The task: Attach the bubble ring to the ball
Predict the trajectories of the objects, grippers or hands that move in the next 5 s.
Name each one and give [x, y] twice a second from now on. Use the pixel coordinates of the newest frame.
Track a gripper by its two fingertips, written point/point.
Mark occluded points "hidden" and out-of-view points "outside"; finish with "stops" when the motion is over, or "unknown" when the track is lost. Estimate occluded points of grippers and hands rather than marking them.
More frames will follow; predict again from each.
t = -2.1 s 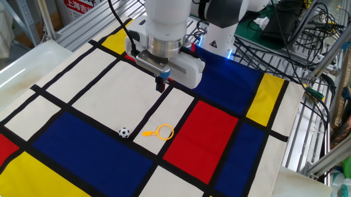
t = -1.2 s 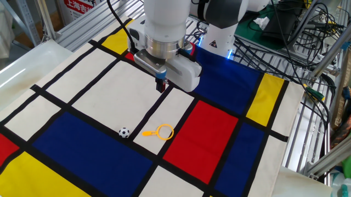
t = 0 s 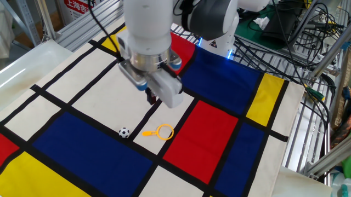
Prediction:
gripper: [151, 103]/[151, 103] [149, 105]/[149, 105] [150, 105]/[150, 105] [149, 106]/[149, 106] [149, 106]/[149, 106] [148, 109]/[148, 109] [149, 119]/[149, 119] [155, 130]/[155, 130] [157, 134]/[157, 134] [154, 131]/[154, 131] [153, 132]/[153, 132]

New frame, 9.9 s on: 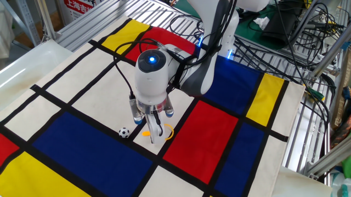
yellow bubble ring: [159, 132] [159, 132] [159, 132] [159, 132] [159, 132] [159, 131] [159, 130] [159, 129] [159, 127] [158, 125] [157, 124]
gripper: [151, 131]/[151, 131] [149, 125]/[153, 138] [148, 123]/[154, 142] [148, 124]/[154, 143] [148, 124]/[154, 143] [148, 124]/[154, 143] [148, 124]/[154, 143] [150, 130]/[152, 137] [150, 129]/[151, 130] [150, 128]/[150, 129] [149, 126]/[149, 127]

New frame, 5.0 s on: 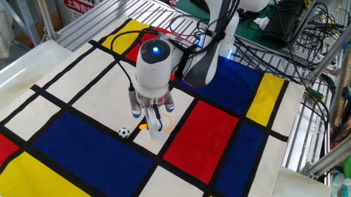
yellow bubble ring: [157, 124] [155, 124] [144, 125] [139, 126] [135, 126] [129, 126] [127, 128] [126, 128] [125, 130] [124, 132] [123, 133]
gripper: [149, 126]/[149, 127] [147, 126]/[147, 128] [134, 129]/[134, 130] [131, 129]/[131, 130] [125, 130]/[126, 131] [122, 130]/[122, 132] [118, 131]/[119, 132] [117, 132]/[118, 133] [114, 134]/[115, 136] [112, 136]/[113, 137] [112, 137]/[113, 139]

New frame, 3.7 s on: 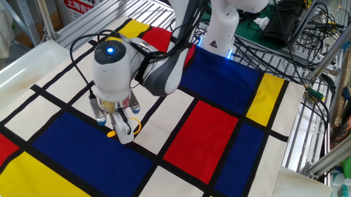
yellow bubble ring: [126, 129] [125, 130] [124, 132] [123, 134] [122, 136] [121, 138] stops
gripper: [117, 132]/[118, 134] [114, 135]/[115, 136] [112, 136]/[113, 138] [112, 138]/[113, 139] [112, 138]/[113, 139] [112, 138]/[113, 139] [112, 138]/[113, 139] [112, 138]/[113, 139] [110, 134]/[116, 144] [111, 128]/[123, 146] [120, 127]/[132, 145]

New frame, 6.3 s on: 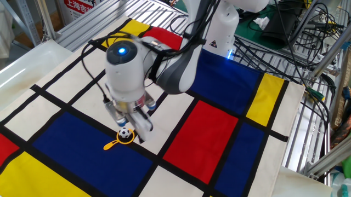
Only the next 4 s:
gripper: [128, 124]/[141, 141] [132, 119]/[146, 136] [132, 114]/[147, 131] [134, 111]/[150, 127] [137, 110]/[153, 125] [143, 107]/[158, 122] [147, 100]/[163, 115] [147, 97]/[163, 112] [147, 95]/[163, 110]

